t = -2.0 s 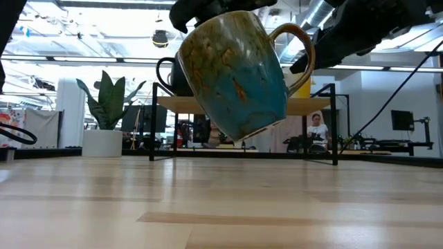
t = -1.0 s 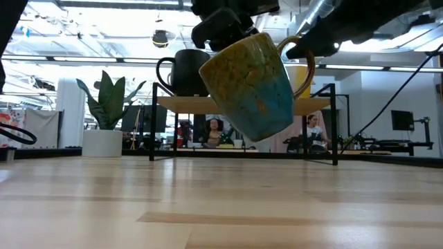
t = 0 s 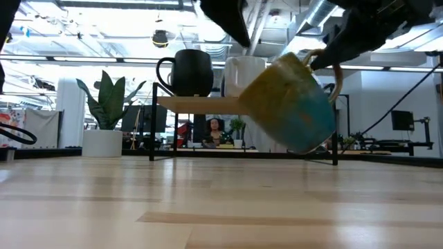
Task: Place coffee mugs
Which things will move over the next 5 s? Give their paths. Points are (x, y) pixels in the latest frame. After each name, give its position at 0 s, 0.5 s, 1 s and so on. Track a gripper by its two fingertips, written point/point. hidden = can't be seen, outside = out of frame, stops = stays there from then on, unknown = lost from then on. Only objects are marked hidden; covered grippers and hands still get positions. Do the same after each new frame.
blue and brown glazed mug: (290, 102) (294, 89) (298, 76) (302, 63) (300, 67) (298, 68) (292, 68) (289, 68) stops
white mug: (246, 77) (246, 77) (246, 77) (246, 77) (246, 77) (246, 77) (244, 77) (242, 77) (239, 77) stops
robot's left gripper: (248, 45)/(247, 45) (189, 31)/(189, 31) outside outside outside stops
robot's right gripper: (316, 64)/(313, 66) (330, 11)/(328, 14) (324, 9)/(326, 10) (318, 31)/(322, 31) (316, 40)/(321, 40) (314, 44)/(318, 44) (309, 48)/(313, 49) (308, 53)/(312, 53) (310, 55)/(314, 55) (309, 59)/(313, 59) (306, 57)/(318, 55)

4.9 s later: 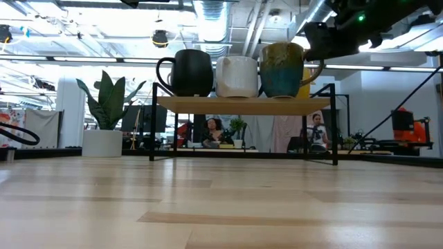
robot's right gripper: (306, 58)/(316, 57) (307, 50)/(320, 51) (312, 49)/(324, 51) (314, 54)/(326, 55) (316, 56)/(327, 55) (317, 56)/(328, 52) (318, 57)/(328, 54) (318, 60)/(329, 55) (318, 62)/(330, 57) (316, 59)/(326, 56) (321, 54)/(329, 53)

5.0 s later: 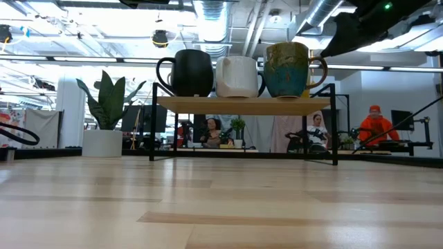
robot's left gripper: outside outside (160, 2)/(160, 2) (122, 12)/(122, 12) (113, 50)/(113, 50) (109, 67)/(109, 67) (115, 75)/(115, 75) (113, 80)/(113, 80) (110, 90)/(110, 90) (110, 90)/(110, 90) (110, 82)/(110, 82)
robot's right gripper: (321, 54)/(329, 53) (332, 48)/(337, 50) (361, 62)/(361, 62) (364, 57)/(364, 57) (365, 59)/(365, 59) (366, 67)/(366, 67) (349, 63)/(349, 63) (333, 76)/(333, 76) (343, 72)/(343, 72) (356, 66)/(356, 66) (365, 59)/(364, 60)

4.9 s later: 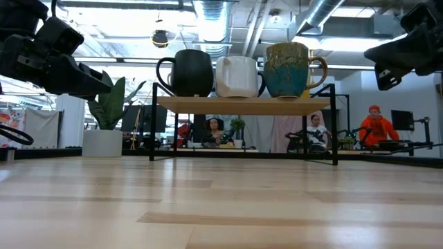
robot's left gripper: (110, 88)/(110, 88) (110, 57)/(110, 57) stops
robot's right gripper: (365, 57)/(364, 57) (365, 66)/(363, 67) (365, 67)/(363, 68) (365, 64)/(363, 65) (347, 58)/(346, 59) (345, 63)/(344, 64) stops

